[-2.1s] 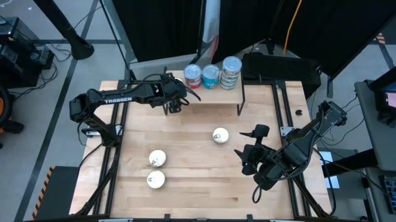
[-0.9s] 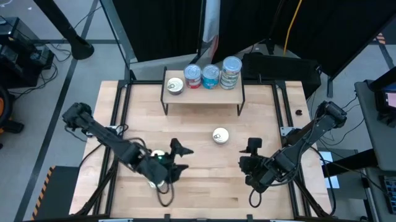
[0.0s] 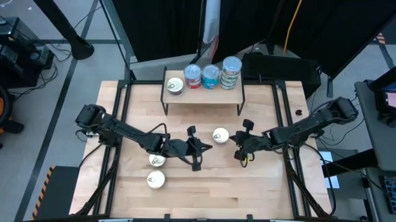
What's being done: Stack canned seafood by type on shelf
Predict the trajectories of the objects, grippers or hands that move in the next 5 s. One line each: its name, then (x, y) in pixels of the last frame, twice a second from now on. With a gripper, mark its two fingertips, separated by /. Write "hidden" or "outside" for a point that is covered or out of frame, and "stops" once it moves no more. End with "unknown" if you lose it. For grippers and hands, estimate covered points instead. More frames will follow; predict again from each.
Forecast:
blue-label pull-tab can: (220, 136) (220, 136) (220, 136) (221, 135) (226, 138) (225, 143) (225, 144) (225, 142) (226, 138) (225, 135) (209, 117)
robot's left gripper: (212, 148)/(212, 148) (212, 148)/(213, 149) (212, 145)/(212, 146) (211, 142)/(211, 143) (211, 141)/(211, 142) (211, 137)/(215, 144) (215, 141)/(225, 154) (216, 139)/(228, 149) (219, 133)/(230, 142) (224, 132)/(229, 138) (225, 136)/(229, 143)
robot's right gripper: (230, 138)/(230, 138) (228, 137)/(228, 137) (227, 137)/(227, 137) (228, 138)/(228, 138) (232, 141)/(232, 141) (234, 144)/(234, 144) (237, 143)/(237, 143) stops

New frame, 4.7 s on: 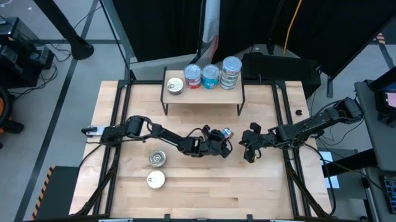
blue-label pull-tab can: (225, 134) (198, 106) (170, 77) (170, 75) (175, 83) stops
robot's left gripper: (224, 132)/(229, 138) (217, 130)/(221, 137) (165, 72)/(170, 78) (170, 74)/(173, 76) (176, 85)/(179, 86) (173, 82)/(177, 83) (172, 79)/(177, 80) (169, 75)/(176, 78) (168, 73)/(176, 77) (155, 83)/(160, 90) (163, 146)/(163, 148)
robot's right gripper: (239, 143)/(239, 143) (240, 143)/(240, 143) (239, 145)/(239, 145) (239, 145)/(239, 145) (240, 145)/(240, 145) (240, 146)/(240, 146) (240, 147)/(240, 147) (240, 147)/(240, 147) (240, 147)/(240, 147) (239, 148)/(239, 148) (227, 151)/(227, 151)

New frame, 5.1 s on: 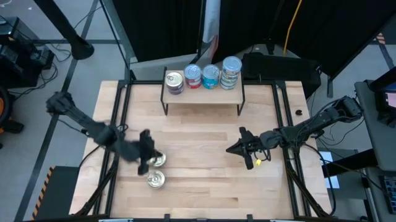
blue-label pull-tab can: (157, 158) (157, 158) (157, 158) (157, 158) (159, 160) (160, 162) (162, 161) (166, 160) (170, 158) (172, 158) (175, 158)
robot's left gripper: (162, 154)/(162, 155) (158, 162)/(158, 162) (152, 160)/(152, 160) (152, 162)/(152, 162) (151, 165)/(151, 165) (150, 165)/(150, 165) (154, 157)/(154, 157) (160, 156)/(160, 156) (157, 157)/(157, 157) (163, 158)/(163, 158) (170, 160)/(170, 160)
robot's right gripper: (226, 151)/(226, 151) (224, 149)/(224, 149) (219, 151)/(219, 151) (218, 151)/(218, 151) (219, 151)/(219, 151) (219, 151)/(219, 151) (202, 153)/(202, 153) (182, 157)/(182, 157) stops

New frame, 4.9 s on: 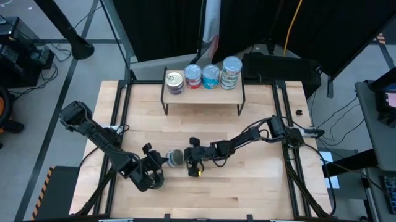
blue-label pull-tab can: (175, 158) (176, 157) (180, 154) (186, 154) (187, 154) (187, 154) (187, 152) (188, 147) (168, 80) (168, 59) (173, 69)
robot's left gripper: (168, 159)/(168, 159) (172, 157)/(172, 157) (176, 154)/(176, 154) (178, 156)/(178, 156) (178, 144)/(181, 156) (183, 142)/(185, 158) (184, 146)/(185, 157) (187, 144)/(188, 152) (167, 76)/(172, 84) (156, 49)/(161, 52) (168, 68)/(172, 70)
robot's right gripper: (181, 159)/(181, 159) (182, 158)/(182, 158) (191, 155)/(191, 155) (204, 148)/(204, 148) (224, 145)/(224, 145) (225, 152)/(225, 152) stops

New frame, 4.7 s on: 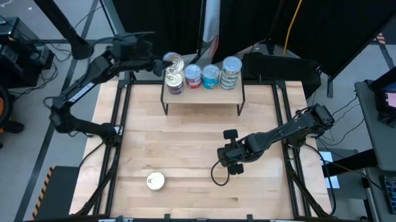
blue-label pull-tab can: (173, 63) (173, 75) stops
robot's left gripper: (167, 59)/(171, 62) (167, 71)/(171, 72) (168, 71)/(172, 73) (171, 71)/(175, 73) (172, 70)/(176, 72) (173, 72)/(176, 73) (175, 73)/(178, 75) (175, 72)/(179, 74) (171, 67)/(177, 72) (162, 63)/(167, 71) (160, 126)/(160, 131)
robot's right gripper: (225, 152)/(225, 152) (225, 153)/(225, 153) (224, 153)/(224, 153) (224, 153)/(224, 153) (224, 153)/(224, 153) (224, 153)/(224, 153) (224, 153)/(224, 153) (224, 153)/(224, 153) (224, 154)/(224, 154) (222, 154)/(222, 154) (206, 163)/(206, 163)

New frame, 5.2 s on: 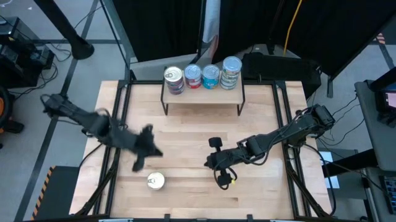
robot's left gripper: (163, 153)/(163, 154) (153, 188)/(153, 188) (148, 187)/(149, 187) (145, 186)/(145, 186) (142, 186)/(142, 186) (143, 185)/(143, 185) (144, 184)/(144, 184) (143, 181)/(143, 181) (142, 184)/(142, 184) (154, 185)/(155, 192) (154, 175)/(149, 190)
robot's right gripper: (205, 165)/(205, 165) (201, 173)/(201, 173) (200, 176)/(200, 176) (200, 177)/(200, 177) (201, 177)/(201, 177) (202, 177)/(202, 177) (202, 177)/(202, 177) (202, 177)/(202, 177) (202, 177)/(202, 177) (202, 176)/(202, 176) (205, 178)/(205, 178)

